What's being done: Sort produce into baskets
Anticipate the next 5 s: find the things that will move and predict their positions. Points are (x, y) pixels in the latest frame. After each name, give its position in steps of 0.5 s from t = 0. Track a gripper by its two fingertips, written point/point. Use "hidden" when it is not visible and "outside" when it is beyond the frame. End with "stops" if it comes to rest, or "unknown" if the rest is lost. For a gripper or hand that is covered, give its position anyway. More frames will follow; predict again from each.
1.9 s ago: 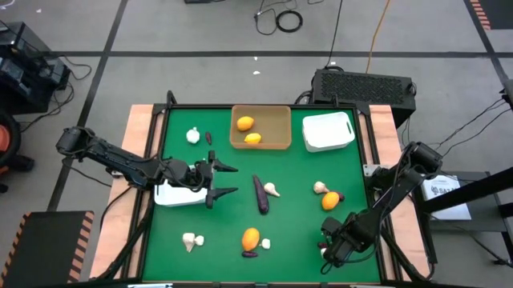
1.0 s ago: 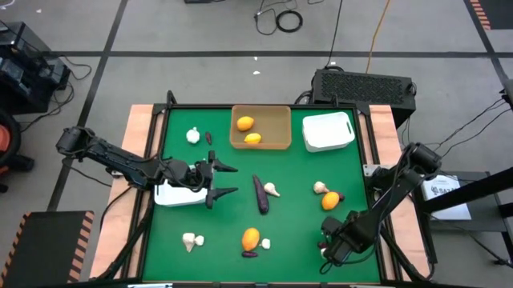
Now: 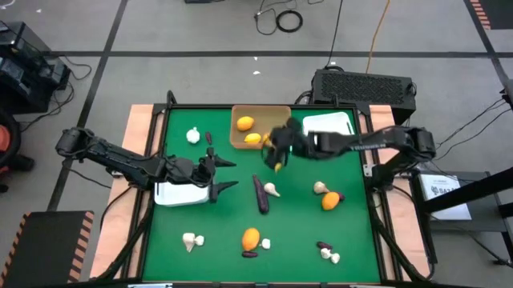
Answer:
yellow lemon: (268, 140) (266, 127) (264, 119) (262, 126) (271, 125) (273, 129) (274, 132) (273, 135) stops
robot's right gripper: (263, 144)/(269, 135) (257, 122)/(264, 114) (257, 121)/(266, 112) (260, 134)/(268, 123) (290, 186)/(295, 173) (321, 209)/(321, 193) (334, 210)/(329, 195) (334, 205)/(328, 191) (330, 209)/(325, 195) (331, 208)/(326, 196) (315, 208)/(311, 196)

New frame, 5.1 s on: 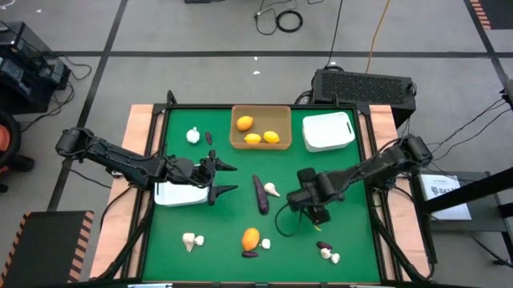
robot's left gripper: (237, 170)/(238, 187) (237, 170)/(238, 187) (231, 166)/(234, 182) (203, 152)/(212, 164) (205, 155)/(213, 168) (205, 155)/(214, 168) (207, 157)/(215, 171) stops
robot's right gripper: (309, 204)/(305, 191) (269, 166)/(268, 153) (264, 126)/(270, 116) (264, 122)/(270, 114) (264, 119)/(272, 109) (257, 126)/(266, 114) (246, 167)/(246, 152) (252, 220)/(242, 203) (254, 245)/(241, 230) (254, 248)/(241, 234) (254, 250)/(241, 236)

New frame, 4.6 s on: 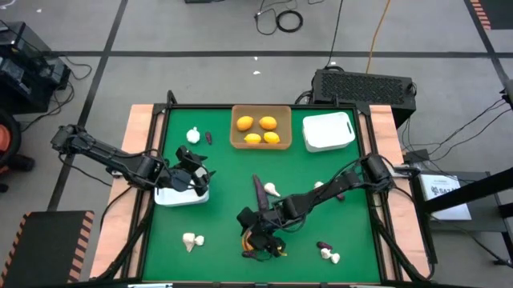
large orange mango: (251, 238) (251, 239) (250, 240) (247, 238) (247, 199) (249, 137) (268, 116) (276, 119) (278, 124) (277, 128) (277, 128)
robot's right gripper: (254, 250)/(241, 237) (255, 250)/(242, 236) (254, 249)/(242, 235) (253, 247)/(243, 236) (241, 211)/(235, 198) (243, 146)/(243, 132) (266, 120)/(271, 109) (271, 121)/(278, 110) (273, 124)/(280, 113) (272, 142)/(278, 129) (279, 181)/(283, 167)

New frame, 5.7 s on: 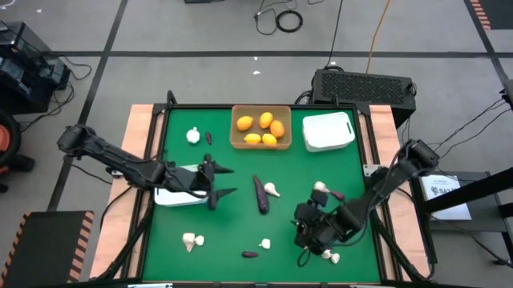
large purple eggplant: (261, 194) (261, 194) (261, 194) (261, 194) (261, 194) (266, 189) (242, 186) (209, 181) (186, 176) (185, 175) (185, 182)
robot's left gripper: (235, 172)/(237, 189) (257, 185)/(255, 202) (259, 177)/(250, 190) (261, 177)/(252, 189) (258, 180)/(253, 187) (256, 177)/(253, 182) (230, 178)/(228, 184) (193, 179)/(194, 184) (165, 179)/(168, 184) (170, 179)/(172, 184) (169, 179)/(172, 186)

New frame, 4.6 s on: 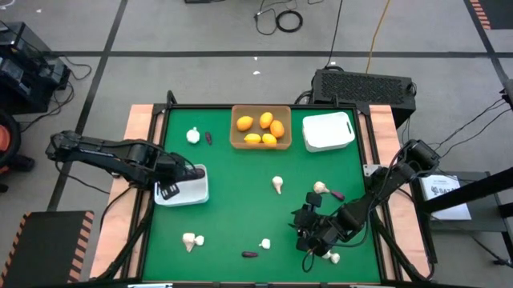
robot's left gripper: (169, 179)/(172, 185) (169, 179)/(172, 187) (194, 191)/(195, 198) (224, 226)/(220, 234) (242, 257)/(237, 266) (253, 256)/(250, 265) (252, 250)/(249, 260) (250, 249)/(247, 258) (245, 258)/(244, 263) (224, 217)/(223, 222) (198, 183)/(199, 188)
robot's right gripper: (289, 223)/(291, 214) (289, 223)/(291, 214) (289, 223)/(291, 214) (287, 223)/(289, 213) (280, 223)/(283, 214) (287, 239)/(288, 229) stops

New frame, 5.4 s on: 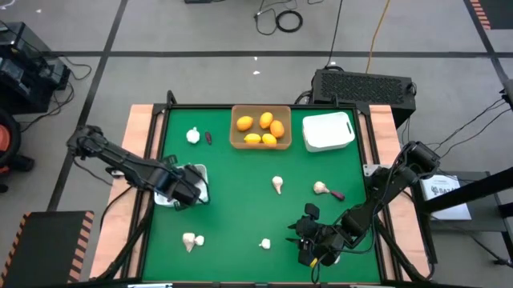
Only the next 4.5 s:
robot's left gripper: (182, 180)/(184, 184) (178, 187)/(180, 191) (184, 184)/(189, 194) (200, 190)/(203, 201) (220, 213)/(220, 226) (229, 219)/(227, 232) stops
robot's right gripper: (286, 238)/(288, 228) (285, 239)/(287, 229) (285, 239)/(287, 229) (287, 242)/(288, 232) (301, 243)/(303, 234) (329, 214)/(333, 205) (323, 215)/(330, 203) (322, 243)/(327, 232) (318, 247)/(323, 236) (319, 248)/(323, 238)

